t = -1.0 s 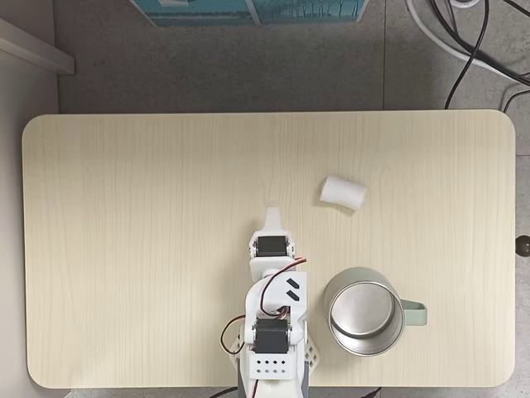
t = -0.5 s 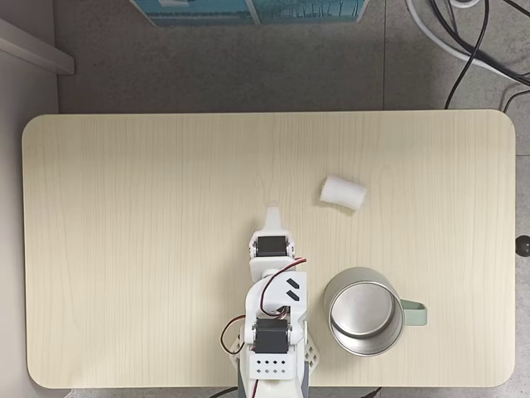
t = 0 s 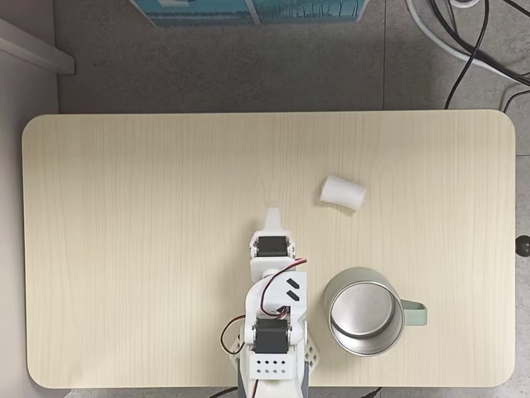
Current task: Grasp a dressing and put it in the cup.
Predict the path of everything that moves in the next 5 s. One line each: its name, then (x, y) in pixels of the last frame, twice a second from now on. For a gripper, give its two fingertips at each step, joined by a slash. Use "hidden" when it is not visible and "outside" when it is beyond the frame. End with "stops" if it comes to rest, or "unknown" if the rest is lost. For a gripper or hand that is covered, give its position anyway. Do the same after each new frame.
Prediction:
white gauze roll: (343, 192) (343, 192) hidden hidden hidden hidden hidden hidden hidden hidden (355, 318)
white robot gripper: (273, 201)/(273, 207) (299, 194)/(297, 201) (324, 184)/(318, 204) (349, 174)/(339, 206) (348, 180)/(340, 204) (355, 200)/(347, 219) (379, 264)/(368, 281) (381, 308)/(371, 326) (375, 310)/(363, 332) (385, 290)/(363, 332) (393, 274)/(362, 332)

